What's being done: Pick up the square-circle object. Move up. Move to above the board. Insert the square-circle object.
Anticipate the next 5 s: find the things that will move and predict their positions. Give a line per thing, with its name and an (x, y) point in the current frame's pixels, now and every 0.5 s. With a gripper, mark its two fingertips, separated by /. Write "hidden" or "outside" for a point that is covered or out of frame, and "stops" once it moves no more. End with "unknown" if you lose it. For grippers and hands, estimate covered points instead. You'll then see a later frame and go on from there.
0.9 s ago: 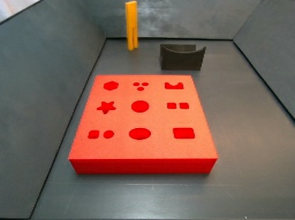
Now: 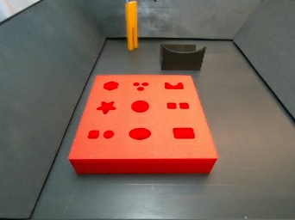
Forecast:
yellow two-pronged square-circle peg: (132, 25) (132, 25) (132, 25) (132, 25) (132, 25) (131, 24) (131, 23) (130, 15) (131, 4) (132, 0) (133, 0)
gripper: (155, 1)/(130, 4) (151, 5)/(131, 10) (147, 6)/(130, 11) (144, 10)/(127, 15) (142, 13)/(125, 18) (136, 13)/(128, 15) (135, 10)/(128, 12) (135, 3)/(127, 5) outside outside outside

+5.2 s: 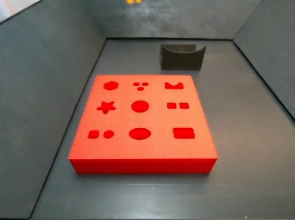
yellow two-pronged square-circle peg: (133, 0) (133, 0) (134, 0) (135, 0) (133, 3) (107, 22) (85, 53) (80, 77) (79, 85) (81, 87) (85, 93)
gripper: outside outside outside outside outside outside (103, 39)/(72, 42) (95, 65)/(66, 68) (94, 76)/(66, 80) (95, 76)/(67, 79) (99, 78)/(72, 79)

